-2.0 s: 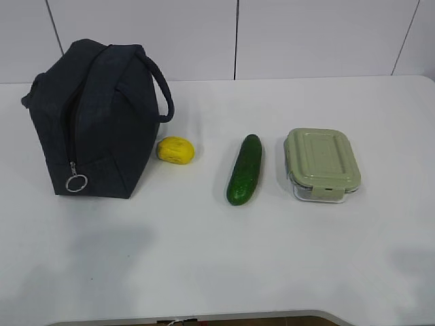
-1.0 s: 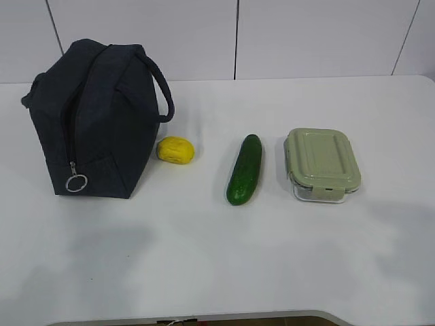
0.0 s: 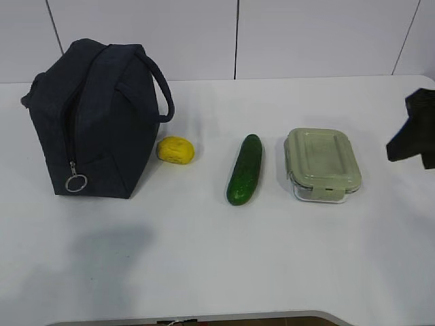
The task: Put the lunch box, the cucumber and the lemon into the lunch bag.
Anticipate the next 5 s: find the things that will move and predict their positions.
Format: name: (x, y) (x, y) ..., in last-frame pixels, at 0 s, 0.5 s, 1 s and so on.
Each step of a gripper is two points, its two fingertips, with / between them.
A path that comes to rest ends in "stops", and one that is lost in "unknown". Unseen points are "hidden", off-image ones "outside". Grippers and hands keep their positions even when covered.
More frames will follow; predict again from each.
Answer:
robot's right gripper: (398, 158)/(429, 162) (368, 133)/(387, 150) (378, 149)/(397, 163) (361, 139)/(382, 156) (349, 130)/(366, 144) (360, 130)/(376, 145) (358, 140)/(371, 156) (347, 150)/(360, 166) (337, 155)/(349, 169) (330, 156)/(341, 172) (322, 158)/(333, 174)

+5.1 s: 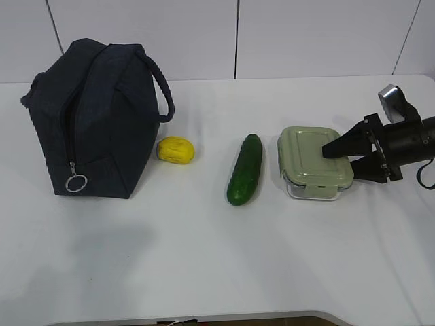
glass lunch box with green lid: (315, 162) (313, 162) (311, 162) (312, 161) (314, 155) (310, 137) (285, 101) (257, 75) (232, 54) (207, 34) (189, 36)
robot's left gripper: outside outside outside outside outside outside outside outside outside (29, 64)/(46, 61) (57, 98)/(70, 95)
robot's right gripper: (321, 158)/(333, 174) (322, 158)/(331, 171) (322, 158)/(330, 170) (322, 157)/(330, 170) (325, 152)/(334, 165) (323, 131)/(333, 145) (298, 100)/(308, 116) (260, 50)/(268, 73) (230, 8)/(239, 35) (227, 7)/(236, 34) (202, 21)/(212, 47)

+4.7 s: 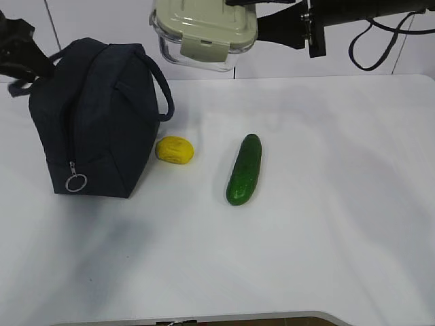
dark blue lunch bag: (96, 119) (104, 119) (109, 120) (109, 120) (107, 119) (100, 116) (109, 87) (90, 86) (79, 94) (81, 107) (83, 116)
glass lunch box with green lid: (203, 29) (181, 39) (173, 41) (172, 41) (172, 40) (172, 34) (156, 24) (129, 48) (110, 71) (109, 93) (108, 110)
robot's left gripper: (42, 73)/(58, 70) (59, 88)/(72, 86) (61, 80)/(80, 72) (66, 64)/(84, 54) (79, 83)/(86, 79) (80, 73)/(80, 73) (87, 29)/(87, 29) outside (95, 25)/(95, 25) (116, 63)/(116, 63) (128, 82)/(128, 82)
robot's right gripper: (225, 4)/(235, 32) (196, 33)/(207, 58) (194, 26)/(204, 53) (194, 26)/(203, 53) (194, 26)/(203, 53) (194, 19)/(203, 46) (178, 8)/(186, 38) (159, 65)/(168, 88) (109, 57)/(120, 80) (109, 89)/(120, 107) (114, 105)/(125, 122)

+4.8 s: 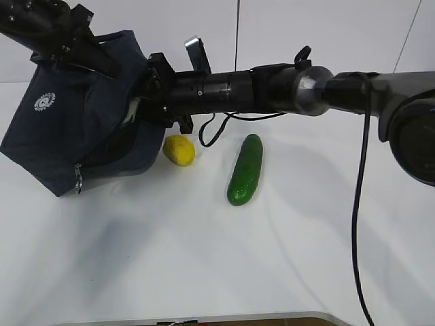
dark blue lunch bag: (83, 115) (83, 118) (84, 121) (81, 122) (76, 119) stops
glass lunch box with green lid: (109, 106) (107, 115) (106, 124) (98, 132) (90, 131) stops
robot's left gripper: (125, 74)/(125, 74) (128, 82)/(128, 82) (128, 82)/(128, 82) (122, 79)/(122, 79) (87, 71)/(88, 71) (70, 75)/(70, 75) (69, 76)/(69, 76) (69, 76)/(69, 76) (68, 77)/(68, 77) stops
robot's right gripper: (111, 95)/(123, 112) (114, 110)/(125, 127) (113, 109)/(125, 129) (109, 104)/(118, 127) (105, 99)/(120, 118) (151, 89)/(175, 97) (200, 90)/(226, 89) (224, 133)/(251, 132) (237, 144)/(263, 142) (233, 144)/(264, 142) (233, 162)/(263, 159)

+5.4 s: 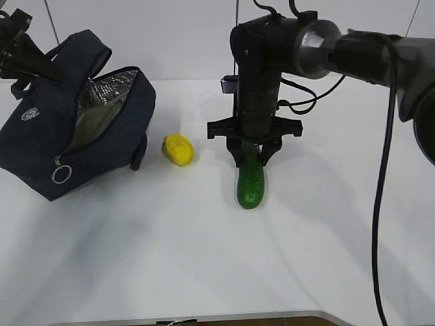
dark blue lunch bag: (75, 119) (75, 120) (75, 119) (77, 117) (78, 116) (76, 117) (75, 118) (72, 118) (68, 117) (64, 117) (58, 122)
glass lunch box with green lid: (87, 131) (87, 131) (87, 131) (87, 131) (87, 131) (86, 131) (85, 132) (82, 133) (77, 134) (72, 136) (65, 139)
green cucumber: (251, 173) (216, 131) (141, 92) (120, 94) (116, 93) (112, 93) (107, 93) (102, 95) (97, 98) (91, 100) (80, 100)
robot's left gripper: (66, 79)/(66, 79) (64, 83)/(64, 82) (66, 79)/(66, 79) (77, 66)/(77, 66) (82, 64)/(82, 64) (77, 72)/(77, 72) (64, 78)/(64, 78) (62, 67)/(62, 67) (53, 48)/(53, 48) (50, 46)/(50, 46) (38, 59)/(38, 59)
robot's right gripper: (237, 164)/(259, 161) (208, 130)/(227, 131) (131, 81)/(151, 91) (107, 83)/(125, 96) (101, 77)/(128, 97) (97, 89)/(126, 105) (122, 75)/(153, 85) (149, 78)/(181, 74) (160, 65)/(193, 59) (182, 78)/(213, 70) (197, 98)/(227, 87)

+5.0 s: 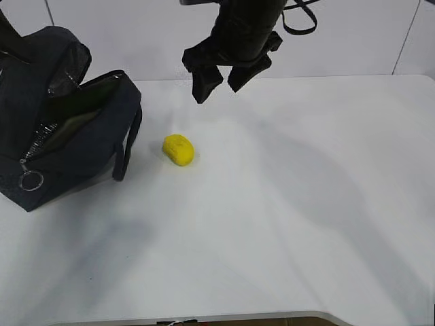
green cucumber: (80, 100) (78, 100) (73, 101) (73, 101) (73, 101) (73, 101) (73, 101) (71, 101) stops
yellow lemon: (179, 150) (179, 150) (179, 150) (179, 150) (179, 150) (179, 150) (181, 149) (177, 118) (120, 80) (86, 81) (72, 96)
robot's left gripper: (38, 59)/(38, 59) (36, 60)/(36, 60) (32, 64)/(32, 64) (31, 65)/(31, 65) (31, 65)/(31, 65) (31, 65)/(31, 65) (31, 65)/(31, 65) (29, 67)/(29, 67) stops
robot's right gripper: (197, 98)/(227, 87) (184, 143)/(210, 131) (161, 132)/(187, 120) (159, 144)/(183, 129) (159, 149)/(183, 135) (161, 157)/(183, 143) (165, 159)/(182, 148) (165, 137)/(181, 129) (101, 78)/(122, 81) (57, 69)/(81, 77) (47, 75)/(82, 87)

